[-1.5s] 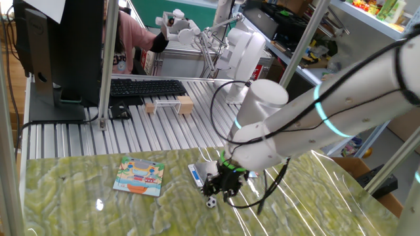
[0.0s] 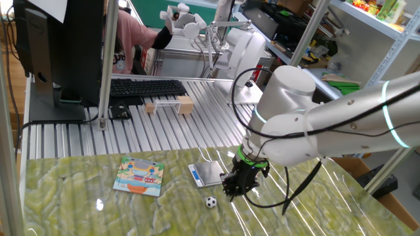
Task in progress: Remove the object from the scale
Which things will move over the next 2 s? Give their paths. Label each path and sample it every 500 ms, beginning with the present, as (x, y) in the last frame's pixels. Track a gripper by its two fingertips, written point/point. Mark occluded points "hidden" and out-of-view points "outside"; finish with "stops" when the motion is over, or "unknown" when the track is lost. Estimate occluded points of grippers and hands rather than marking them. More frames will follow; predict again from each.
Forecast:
gripper: (226, 201)/(230, 201) (231, 196)/(231, 196) (232, 192)/(232, 192) stops

